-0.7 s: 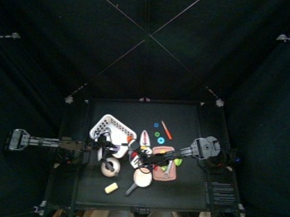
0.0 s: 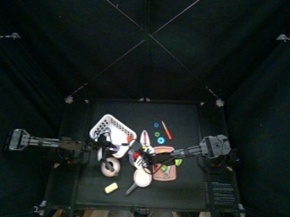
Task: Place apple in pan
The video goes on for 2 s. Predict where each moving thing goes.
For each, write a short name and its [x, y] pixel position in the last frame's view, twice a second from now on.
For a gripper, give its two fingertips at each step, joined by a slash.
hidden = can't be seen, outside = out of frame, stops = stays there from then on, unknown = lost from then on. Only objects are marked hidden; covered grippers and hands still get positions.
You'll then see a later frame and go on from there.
red toy apple: [136, 155] [139, 165] [141, 174] [142, 176] [142, 177]
right gripper: [135, 159]/[139, 152] [137, 168]/[140, 161] [140, 177]/[142, 170] [141, 180]/[142, 173] [141, 181]/[143, 174]

